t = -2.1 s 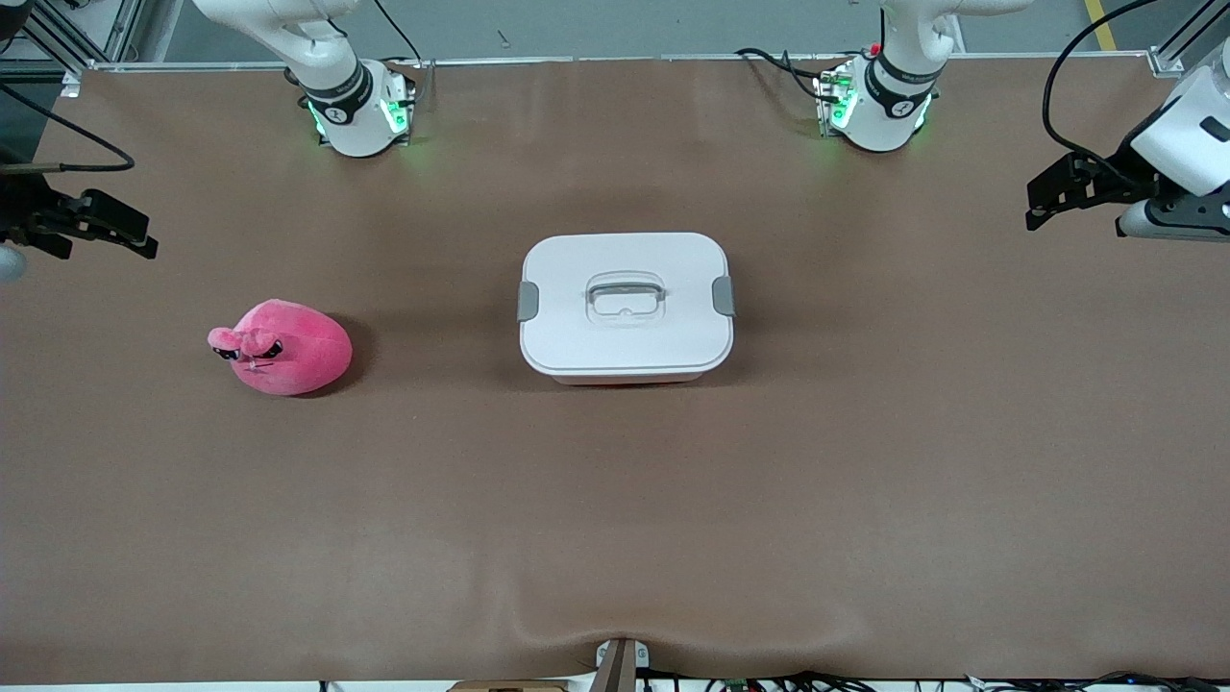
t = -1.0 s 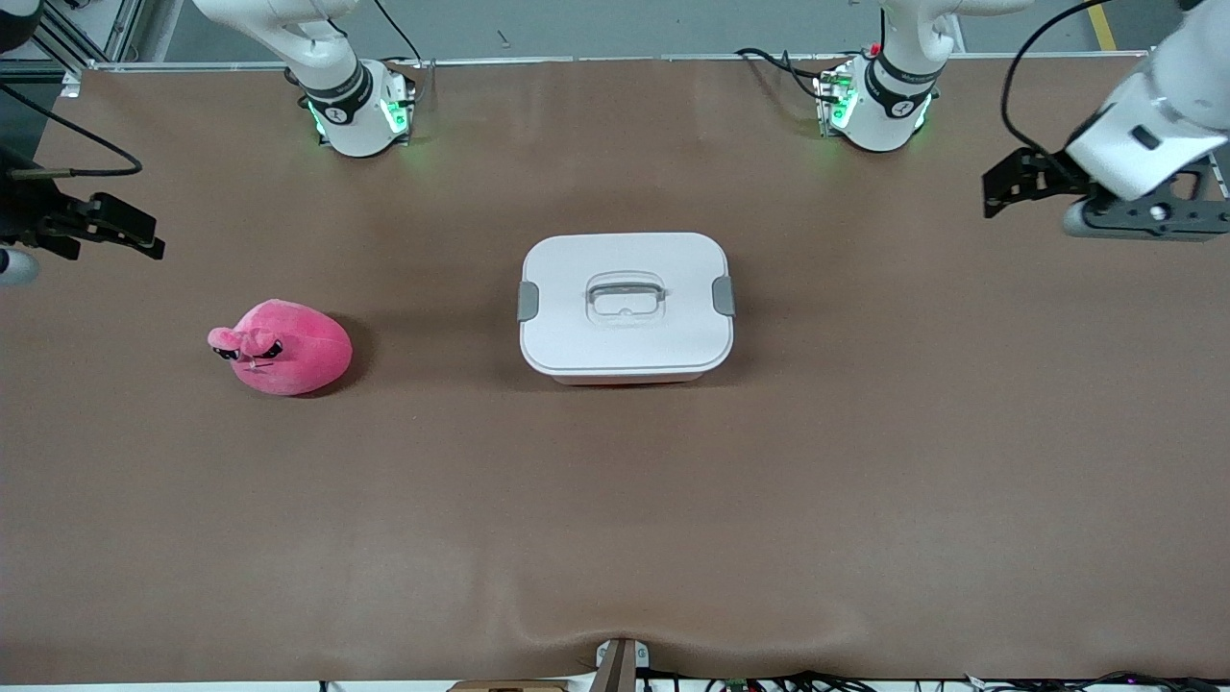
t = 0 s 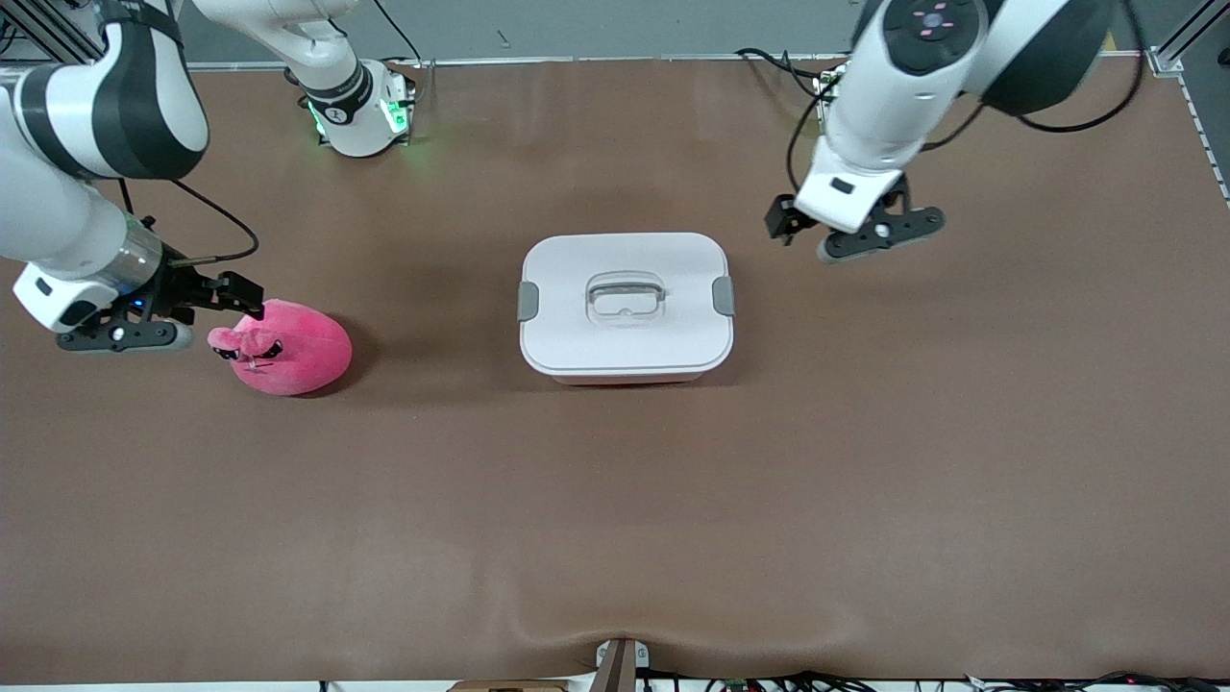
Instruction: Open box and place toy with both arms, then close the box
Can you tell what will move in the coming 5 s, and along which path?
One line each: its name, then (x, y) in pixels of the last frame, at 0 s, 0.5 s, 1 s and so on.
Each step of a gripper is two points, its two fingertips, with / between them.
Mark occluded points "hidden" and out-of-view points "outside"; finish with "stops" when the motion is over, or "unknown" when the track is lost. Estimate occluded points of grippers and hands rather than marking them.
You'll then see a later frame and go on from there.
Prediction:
pink plush toy: (284, 348) (284, 348) (284, 348) (284, 348) (275, 350) (263, 344) (263, 328) (265, 314) (284, 313) (307, 308) (359, 302)
white box lid with grey handle: (627, 304) (627, 304) (627, 304) (627, 304) (627, 304) (627, 304) (627, 304) (627, 304) (629, 302) (634, 298) (677, 307)
robot's left gripper: (785, 240)/(849, 222) (708, 259)/(755, 223) (640, 261)/(663, 213) (623, 281)/(630, 233) (620, 296)/(620, 261) (621, 298)/(621, 278) (622, 292)/(622, 288) (622, 292)/(622, 289) (623, 290)/(623, 286) (629, 287)/(628, 283) (669, 294)/(669, 290)
robot's right gripper: (194, 318)/(258, 313) (212, 336)/(272, 327) (229, 345)/(285, 334) (240, 349)/(277, 342) (239, 347)/(247, 345) (210, 330)/(217, 328) (197, 307)/(203, 304) (214, 296)/(220, 292) (230, 290)/(236, 286) (260, 287)/(265, 283) (329, 272)/(334, 266)

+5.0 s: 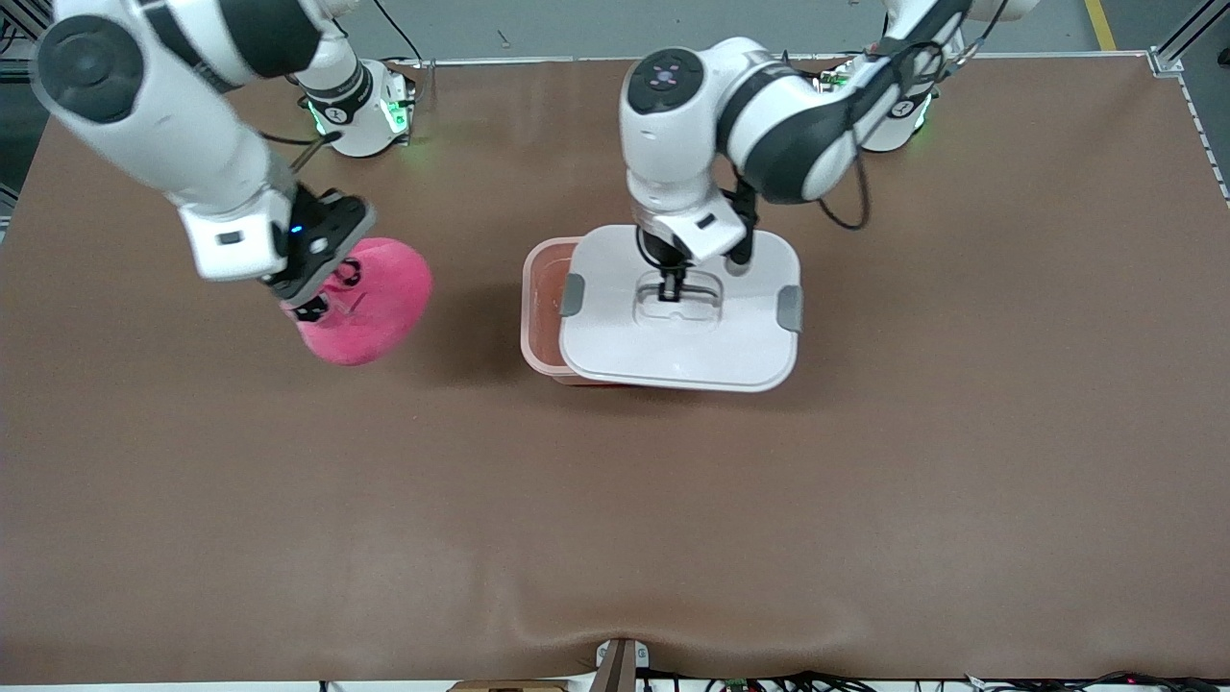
pink plush toy: (363, 302) (449, 273) (489, 274) (529, 276) (557, 279) (560, 287) (647, 317) (644, 319) (644, 319) (644, 319) hidden
white box lid with grey handle: (680, 308) (767, 333) (815, 338) (863, 344) (900, 342) (910, 317) (890, 273) (883, 271) (818, 265) (745, 269) (660, 294)
robot's left gripper: (675, 296)/(675, 292) (764, 322)/(765, 318) (824, 335)/(827, 331) (882, 349)/(885, 345) (917, 340)/(921, 337) (926, 313)/(930, 310) (909, 271)/(913, 268) (909, 270)/(913, 267) (877, 261)/(881, 258) (743, 266)/(745, 261) (658, 291)/(659, 286)
robot's right gripper: (338, 269)/(343, 264) (441, 234)/(444, 228) (525, 213)/(527, 207) (550, 227)/(550, 222) (553, 237)/(552, 232) (561, 245)/(558, 235) (560, 259)/(550, 214) (457, 253)/(468, 196) (307, 293)/(350, 233) (210, 300)/(278, 253) (87, 294)/(161, 280)

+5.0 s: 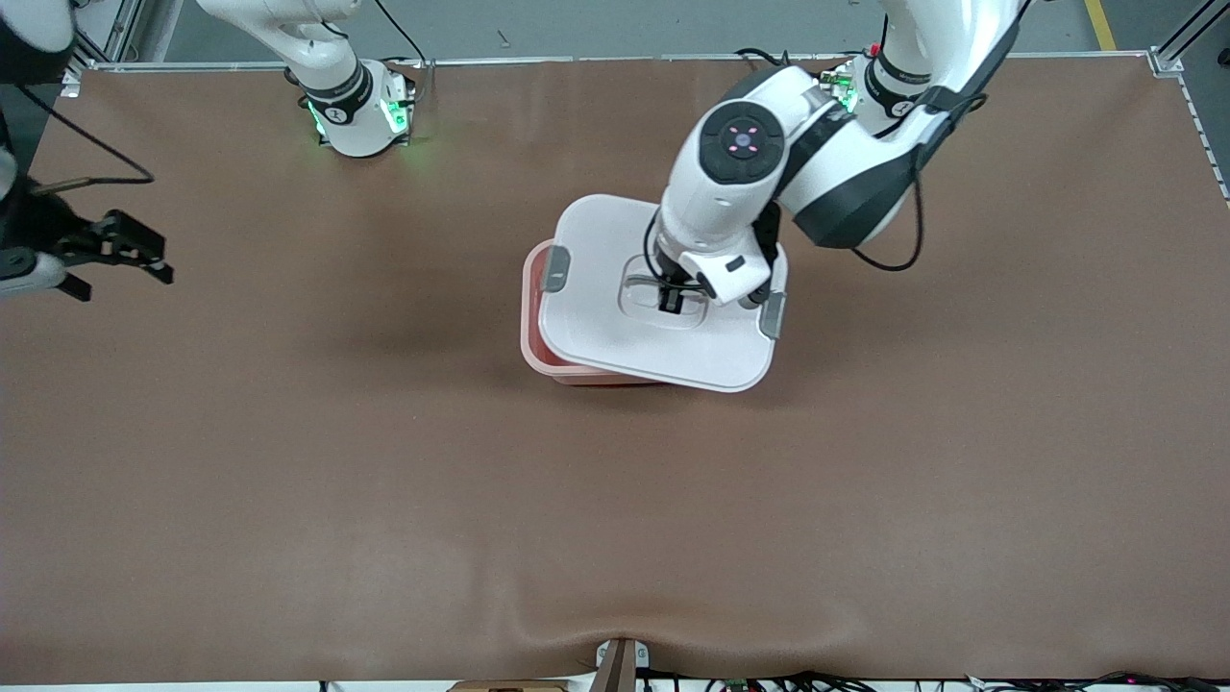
white box lid with grey handle: (663, 292) (636, 306) (622, 312) (621, 309) stops
robot's left gripper: (663, 289)/(664, 284) (625, 307)/(625, 302) (614, 308)/(614, 304) (617, 304)/(617, 300) (624, 293)/(624, 289) stops
robot's right gripper: (93, 295)/(169, 278) (103, 279)/(168, 285) (87, 255)/(158, 265) (73, 258)/(145, 267) (71, 260)/(139, 269) (66, 264)/(135, 270) stops

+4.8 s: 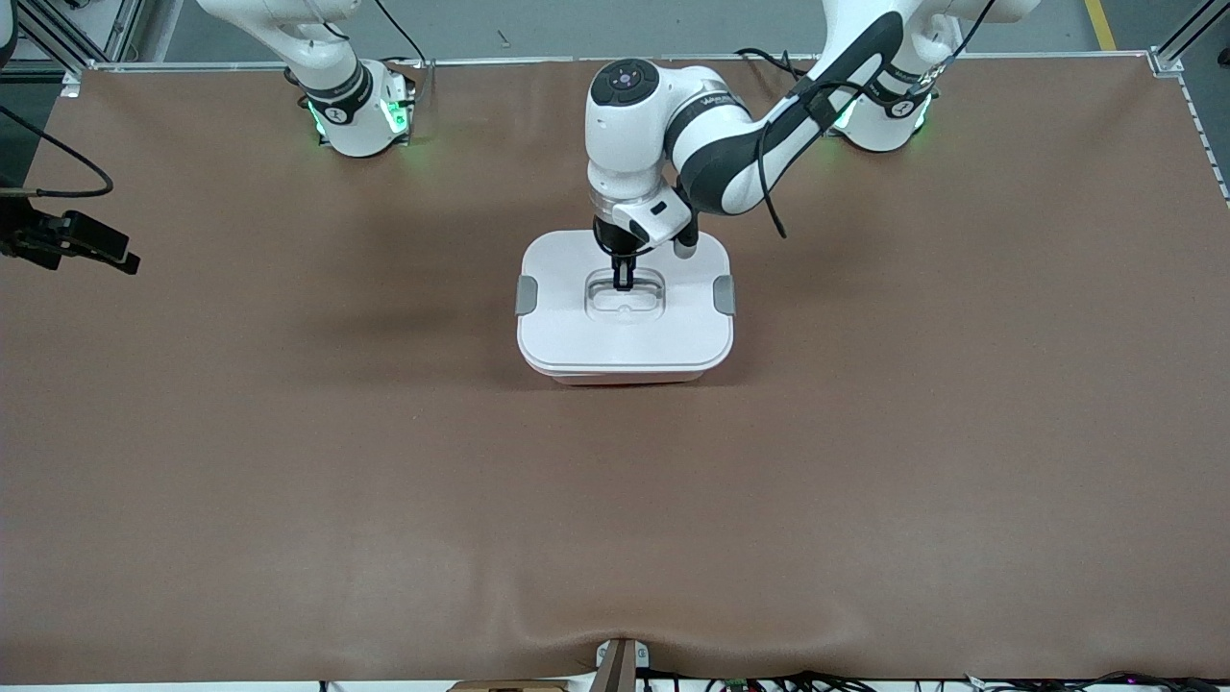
robot's left gripper: (622, 289)/(622, 285) (623, 291)/(623, 287) (622, 292)/(622, 289) (623, 294)/(623, 288) (634, 311)/(634, 270) (725, 359)/(731, 301) (867, 391)/(894, 333) (960, 358)/(1013, 314) (998, 284)/(1070, 261) (1013, 233)/(1093, 224) (1004, 207)/(1085, 207)

